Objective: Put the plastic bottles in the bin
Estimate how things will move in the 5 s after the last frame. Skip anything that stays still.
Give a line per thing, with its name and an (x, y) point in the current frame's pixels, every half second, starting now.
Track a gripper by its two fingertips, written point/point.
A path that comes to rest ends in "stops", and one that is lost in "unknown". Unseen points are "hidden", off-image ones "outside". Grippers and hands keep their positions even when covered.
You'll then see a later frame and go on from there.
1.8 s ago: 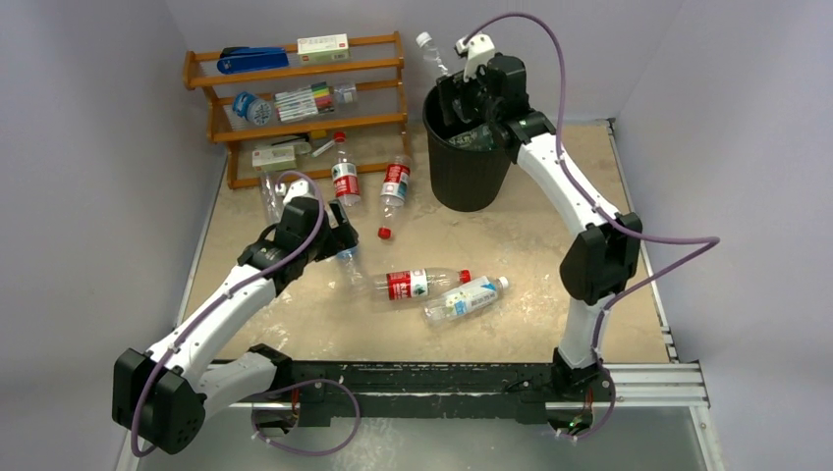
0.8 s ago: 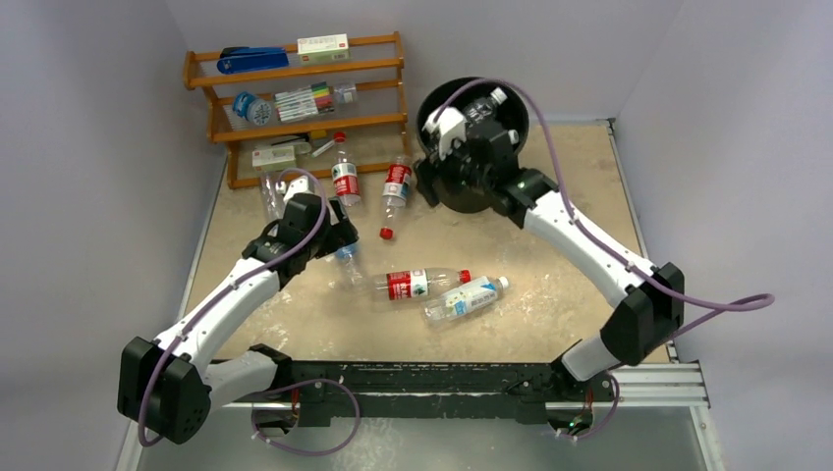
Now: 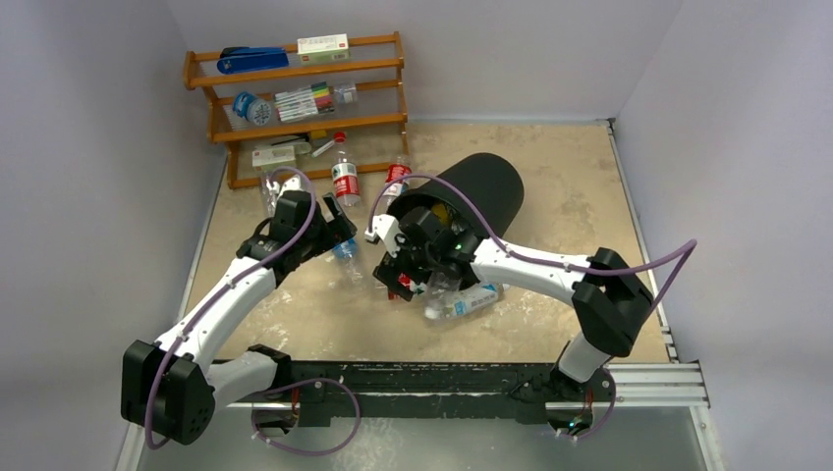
black bin: (458, 212) (437, 209) (434, 215) (445, 222) (464, 228) (474, 209) (482, 183) (490, 157) (494, 146) (514, 151) (515, 152)
clear unlabelled bottle: (440, 286) (379, 340) (360, 333) stops
red-label bottle: (419, 282) (419, 286) (421, 309) (422, 332) (424, 325) stops
bottle with white and blue label: (465, 299) (466, 304) (473, 325) (491, 362) (486, 356) stops
green bottle with white cap: hidden hidden (438, 259) (437, 260) (453, 284) (456, 253) (460, 209) (464, 166) (466, 144) (492, 144) (490, 141)
yellow bottle: (441, 215) hidden (423, 239) (415, 242) hidden hidden hidden (480, 140) (479, 133) (491, 133) (504, 134)
robot's left gripper: (323, 244)/(354, 227) (327, 242)/(357, 225) (336, 239)/(364, 221) (339, 235)/(367, 217) (341, 236)/(368, 218) (340, 237)/(367, 219) (341, 237)/(368, 219) (340, 240)/(367, 222) (338, 238)/(366, 220) (338, 229)/(366, 212) (337, 208)/(368, 192)
robot's right gripper: (391, 289)/(407, 256) (384, 249)/(408, 217) (398, 199)/(433, 171) (399, 214)/(431, 183) (409, 252)/(436, 220) (436, 229)/(459, 209) (467, 165)/(476, 160) (523, 107)/(528, 106) (534, 95)/(541, 95) (539, 97)/(567, 101) (552, 79)/(594, 82)

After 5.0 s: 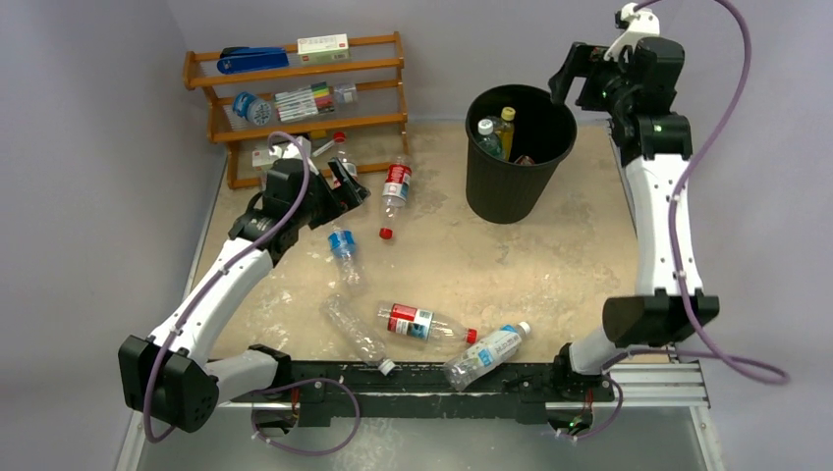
clear unlabelled bottle: (358, 333) (358, 333) (358, 333) (356, 334) (353, 336) (354, 333) (362, 328) (364, 335) (367, 349) stops
red-label bottle: (424, 324) (424, 324) (424, 324) (424, 324) (429, 311) (459, 214) (509, 73) (522, 92) (520, 135) (519, 155) (519, 155)
robot's left gripper: (337, 208)/(367, 192) (326, 228)/(358, 211) (317, 271)/(345, 247) (314, 302)/(339, 273) (317, 305)/(342, 275) (319, 310)/(345, 281) (323, 309)/(351, 281) (350, 309)/(381, 287) (357, 319)/(390, 299) (338, 303)/(372, 280) (317, 291)/(349, 267)
robot's right gripper: (550, 80)/(593, 82) (423, 216)/(453, 193) (401, 337)/(419, 303) (403, 343)/(424, 311) (405, 342)/(421, 317) (424, 220)/(443, 208) (511, 39)/(539, 35) (499, 77)/(535, 72) (517, 66)/(561, 59) (417, 199)/(445, 181) (368, 257)/(392, 243)

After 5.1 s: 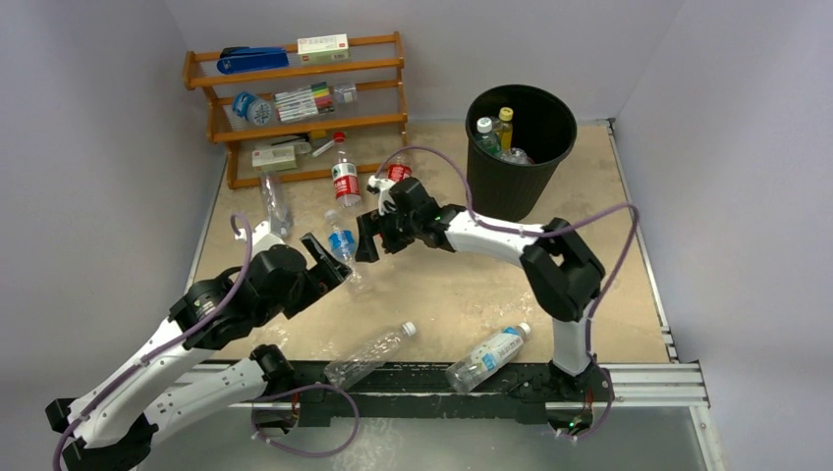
clear unlabelled bottle: (368, 355) (368, 355) (368, 355) (368, 355) (368, 355) (370, 359) (382, 343) (444, 227) (471, 183) (498, 139) (520, 113)
blue-label bottle: (345, 248) (339, 251) (340, 228) (438, 114) (511, 87) (519, 106) (517, 124) stops
robot's left gripper: (317, 292)/(349, 269) (321, 298)/(359, 285) (323, 303)/(363, 295) (339, 312)/(377, 307) (355, 331)/(393, 337) (357, 333)/(395, 346) (380, 335)/(404, 346) (449, 189)/(474, 192) (493, 79)/(517, 77) (522, 66)/(545, 67) (539, 97)/(566, 104)
robot's right gripper: (357, 258)/(381, 246) (333, 271)/(357, 257) (347, 272)/(361, 262) (411, 152)/(427, 143) (512, 105)/(532, 105) (505, 116)/(542, 115) (520, 113)/(561, 110) (535, 134)/(578, 135) (572, 114)/(622, 120) (568, 121)/(616, 127) (560, 127)/(607, 133)

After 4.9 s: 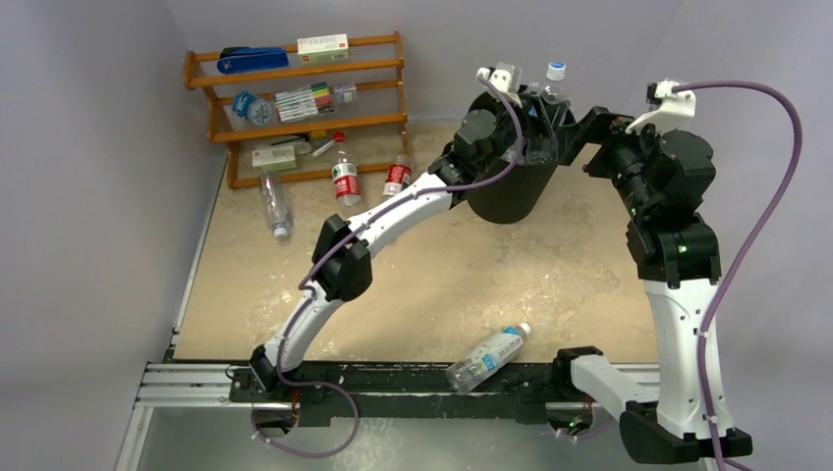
clear unlabelled bottle: (521, 111) (514, 127) (505, 143) stops
red-label bottle: (394, 194) (394, 194) (394, 194) (394, 194) (394, 194) (410, 139) (442, 71) (466, 45) (475, 55) (478, 79) (479, 93)
robot's left gripper: (539, 94)/(566, 101) (525, 105)/(557, 113) (479, 86)/(520, 91) (390, 171)/(425, 170) (380, 192)/(411, 193) (397, 172)/(415, 170) (436, 30)/(455, 29) (474, 46)/(491, 47) (478, 44)/(501, 46) (475, 60)/(507, 65) (436, 16)/(472, 23)
robot's right gripper: (561, 127)/(608, 133) (561, 129)/(608, 134) (536, 147)/(579, 145) (488, 216)/(520, 206) (483, 218)/(514, 210) (492, 168)/(527, 158) (509, 132)/(551, 126) (517, 124)/(559, 122) (518, 127)/(557, 126) (514, 130)/(550, 128) (512, 131)/(548, 128)

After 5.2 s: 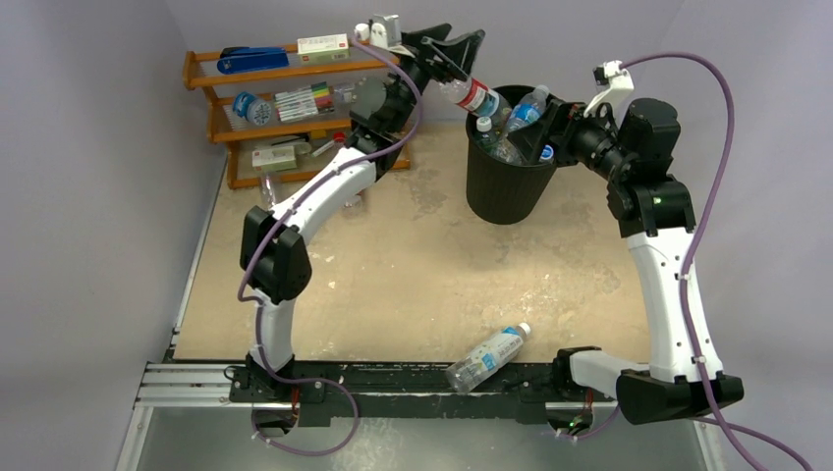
bottle with white and blue label: (488, 358) (488, 358) (488, 358) (490, 355) (491, 353) (467, 277) (472, 216) (491, 211) (503, 185) (570, 112) (583, 99)
robot's left gripper: (448, 24)/(480, 31) (419, 63)/(455, 65) (433, 272)/(463, 294) (454, 329)/(481, 360) (457, 341)/(483, 372) (448, 296)/(468, 309) (452, 241)/(475, 252) (469, 239)/(491, 251) (458, 214)/(494, 229) (334, 148)/(374, 138) (321, 172)/(353, 158)
robot's right gripper: (512, 133)/(547, 130) (513, 158)/(549, 153) (524, 148)/(562, 149) (534, 135)/(573, 137) (530, 142)/(568, 144) (526, 145)/(564, 147) (499, 170)/(527, 173) (492, 172)/(508, 174) (501, 157)/(509, 158) (597, 57)/(611, 60) (644, 35)/(659, 41)

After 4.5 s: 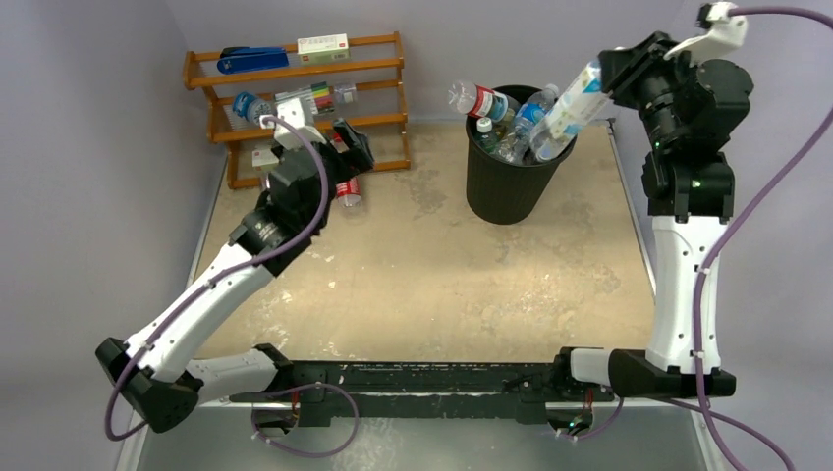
bottle with white and blue label: (574, 107) (584, 98) (593, 90) (579, 100) (566, 119) (553, 137) (547, 147) stops
red-label bottle: (345, 174) (345, 174) (345, 174) (345, 173) (346, 170) (347, 167) (366, 161) (413, 153) (461, 145) (470, 150) (485, 147)
robot's left gripper: (327, 147)/(366, 135) (320, 174)/(351, 160) (325, 182)/(354, 170) (327, 186)/(356, 174) (333, 184)/(353, 175) (335, 183)/(354, 174) (336, 164)/(354, 155) (393, 127)/(405, 123) (446, 151)/(454, 152) (452, 156)/(460, 157) (461, 160)/(469, 162)
robot's right gripper: (607, 52)/(621, 56) (640, 37)/(654, 43) (621, 44)/(634, 49) (605, 58)/(618, 62) (588, 69)/(601, 72) (560, 90)/(577, 92) (563, 86)/(609, 97) (509, 86)/(548, 79) (485, 100)/(509, 91) (480, 103)/(493, 96) (477, 104)/(482, 103)

